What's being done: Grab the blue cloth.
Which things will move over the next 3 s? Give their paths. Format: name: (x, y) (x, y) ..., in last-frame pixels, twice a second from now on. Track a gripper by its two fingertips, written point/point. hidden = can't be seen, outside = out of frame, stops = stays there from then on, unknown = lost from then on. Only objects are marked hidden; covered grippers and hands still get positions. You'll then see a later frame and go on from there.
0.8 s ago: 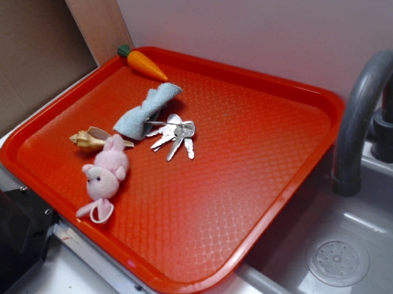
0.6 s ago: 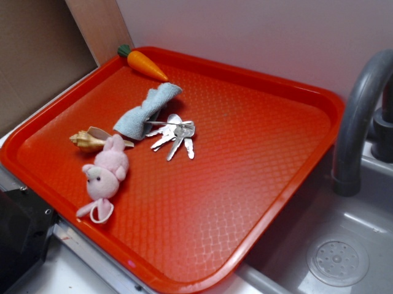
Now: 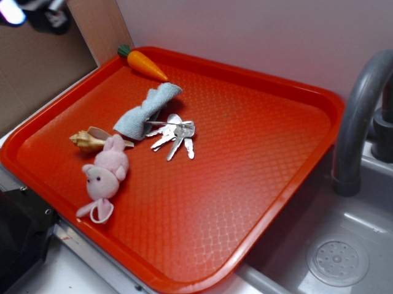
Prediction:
light blue cloth: (146, 111) (146, 112) (148, 116) (147, 116) (145, 113) (121, 87) (75, 31)
robot's right gripper: (38, 22)/(75, 29) (107, 80)/(136, 90) (136, 111)/(158, 127) (140, 116)/(157, 128) (139, 120)/(149, 128) (113, 98)/(119, 103) (63, 21)/(72, 24)

